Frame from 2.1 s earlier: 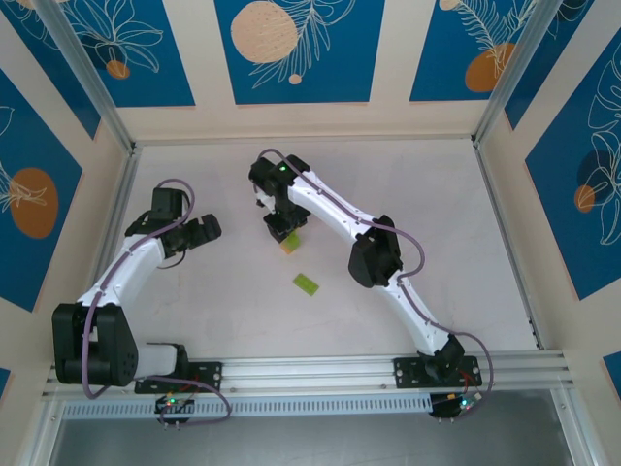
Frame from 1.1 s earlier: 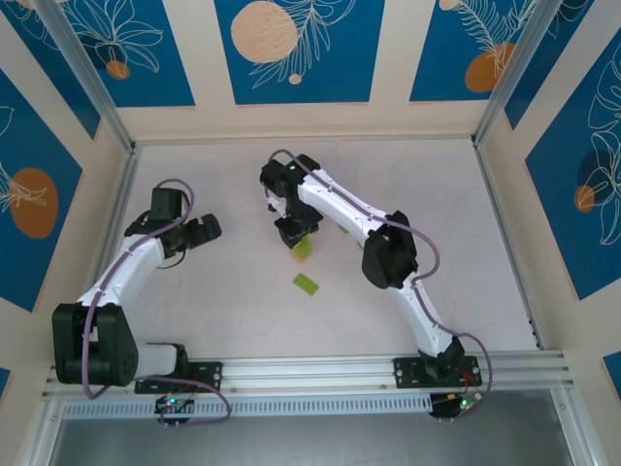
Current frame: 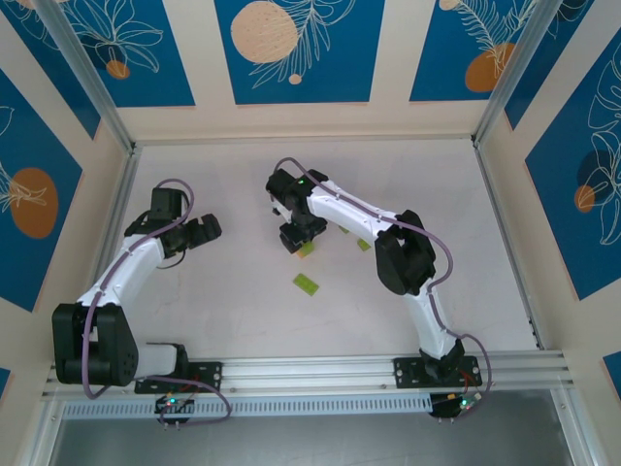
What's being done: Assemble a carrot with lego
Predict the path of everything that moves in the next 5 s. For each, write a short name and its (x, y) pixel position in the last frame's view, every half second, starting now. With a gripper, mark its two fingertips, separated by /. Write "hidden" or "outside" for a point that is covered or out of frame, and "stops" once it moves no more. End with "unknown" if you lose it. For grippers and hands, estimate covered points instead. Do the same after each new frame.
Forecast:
long green lego brick: (306, 284) (306, 284) (306, 284) (306, 284) (306, 284) (306, 284) (306, 271) (307, 250) (307, 234) stops
robot's right gripper: (296, 247)/(311, 236) (297, 241)/(319, 224) (310, 296)/(329, 277) (299, 290)/(313, 277) (300, 290)/(312, 278) (302, 290)/(311, 279) (307, 291)/(314, 284) (296, 248)/(305, 241) (301, 232)/(310, 227) stops

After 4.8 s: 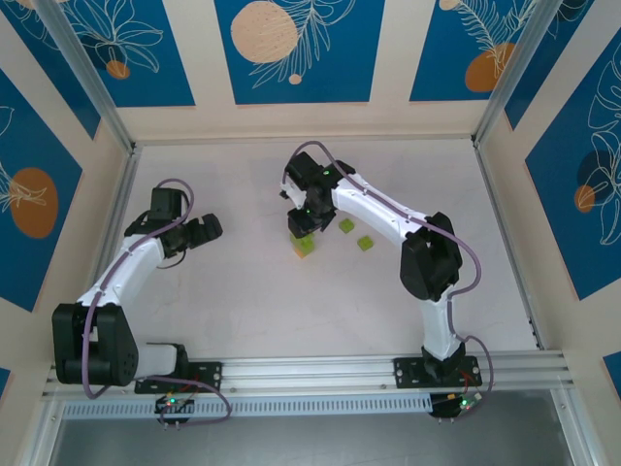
robot's right gripper: (299, 232)/(307, 227) (300, 235)/(308, 230) (299, 236)/(307, 231) (299, 237)/(307, 232) (299, 240)/(307, 234) (299, 237)/(307, 232) (302, 232)/(310, 227) (307, 237)/(315, 232) (306, 240)/(318, 233) (302, 236)/(325, 222) (356, 250)/(381, 242)

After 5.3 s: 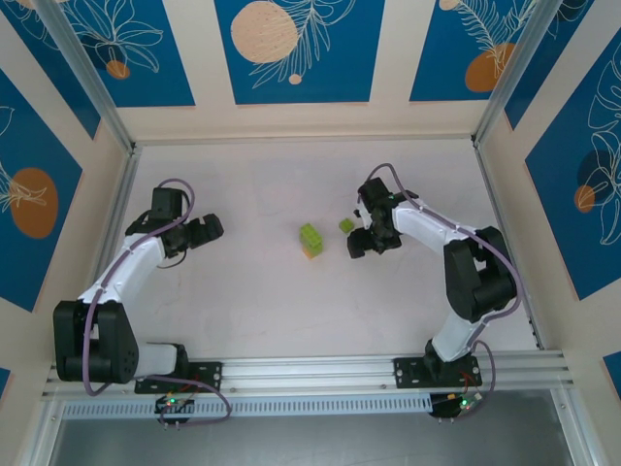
small green lego brick: hidden (365, 243) (365, 243) hidden hidden hidden (343, 255) (347, 257) (361, 250) hidden hidden
robot's left gripper: (185, 244)/(215, 230) (185, 244)/(215, 230) (186, 244)/(216, 231) (186, 244)/(216, 231) (187, 244)/(217, 231) (187, 244)/(217, 231) (191, 241)/(220, 228) (234, 232)/(262, 233) (264, 239)/(289, 252) (277, 222)/(300, 239) (292, 233)/(312, 254)
robot's right gripper: (358, 252)/(382, 246) (357, 246)/(377, 242) (360, 245)/(371, 243) (348, 259)/(359, 258) (345, 262)/(361, 259) (340, 256)/(356, 253) (343, 253)/(353, 251) (343, 259)/(353, 256) (356, 252)/(365, 250) (364, 255)/(374, 253) (366, 256)/(375, 254)

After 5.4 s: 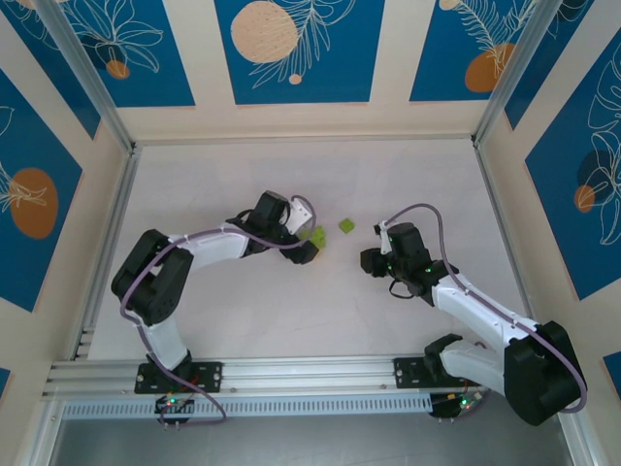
orange and green lego stack: (312, 245) (313, 244) (314, 245) (314, 244) (314, 244) (314, 245) (314, 245) (314, 250) (314, 255) (311, 262) (304, 261)
long green lego brick: (312, 235) (312, 233) (313, 234) (313, 233) (313, 233) (313, 234) (313, 234) (313, 237) (312, 241) (308, 245) (301, 239)
robot's left gripper: (294, 229)/(315, 250) (300, 229)/(317, 247) (301, 231)/(317, 249) (302, 228)/(318, 246) (304, 227)/(319, 245) (306, 230)/(320, 247) (309, 231)/(320, 245) (313, 236)/(322, 247) (315, 238)/(321, 245) (311, 259)/(315, 266) (303, 237)/(305, 245)
robot's right gripper: (365, 255)/(374, 254) (364, 257)/(373, 255) (361, 259)/(370, 258) (360, 259)/(368, 258) (359, 260)/(368, 258) (359, 260)/(368, 259) (359, 260)/(368, 258) (359, 260)/(368, 259) (359, 260)/(368, 259) (350, 233)/(358, 231) (329, 232)/(333, 228)

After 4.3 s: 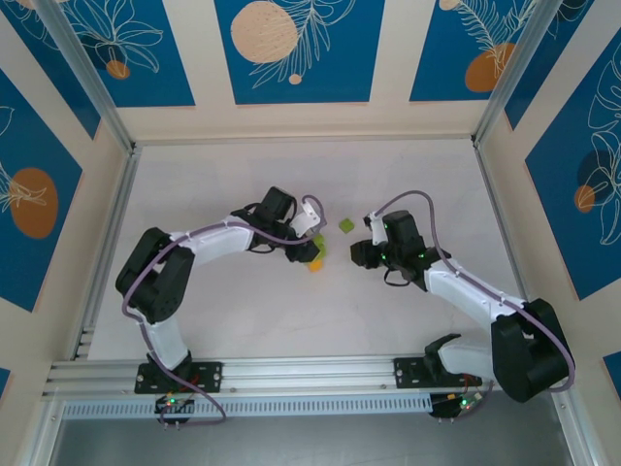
orange and green lego stack: (313, 258) (308, 267) (301, 263) (299, 269) (300, 266) (299, 265) (299, 263) (298, 265) (296, 268) (293, 271) (291, 272)
long green lego brick: (311, 244) (304, 247) (298, 240) (297, 245) (299, 242) (298, 241) (298, 240) (298, 242) (296, 244) stops
small green lego brick: hidden (339, 227) (327, 225) (320, 220) (316, 221) (313, 223) (311, 225) (310, 227) (309, 229) (308, 234) (306, 235)
robot's left gripper: (314, 247)/(319, 254) (307, 251)/(309, 258) (300, 251)/(301, 257) (303, 253)/(303, 259) (304, 247)/(305, 253) (304, 245)/(305, 251) (303, 246)/(303, 252) (302, 247)/(303, 253) (300, 249)/(300, 255) stops
robot's right gripper: (354, 249)/(363, 248) (336, 228)/(341, 225) (326, 225)/(329, 220) (317, 221)/(319, 217) (311, 228)/(313, 224) (310, 229)/(311, 225) (309, 230)/(310, 226) (308, 231)/(308, 227) (308, 235)/(308, 231) (306, 242)/(305, 237) (306, 242)/(305, 237)

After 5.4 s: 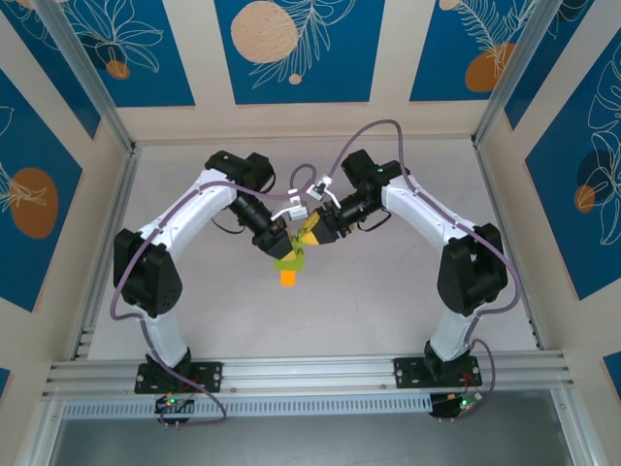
orange and green lego stack: (288, 272) (290, 258) (295, 244) (282, 228) (279, 222) hidden hidden hidden hidden hidden hidden
long green lego brick: (290, 248) (290, 234) (291, 220) (282, 211) hidden hidden hidden hidden hidden hidden hidden
small green lego brick: (305, 235) (304, 223) (304, 208) (293, 200) hidden hidden hidden hidden hidden hidden hidden
robot's left gripper: (293, 252)/(294, 257) (293, 240)/(294, 245) (297, 225)/(298, 231) (282, 214)/(290, 220) (272, 210)/(282, 209) (261, 227)/(272, 224) (263, 233)/(273, 230) (267, 234)/(281, 230) (271, 246)/(287, 242) (280, 246)/(296, 243) (292, 244)/(308, 242)
robot's right gripper: (303, 242)/(302, 238) (305, 249)/(303, 242) (320, 237)/(326, 225) (355, 206)/(380, 201) (357, 224)/(381, 222) (347, 228)/(369, 222) (341, 222)/(361, 216) (343, 233)/(362, 225) stops

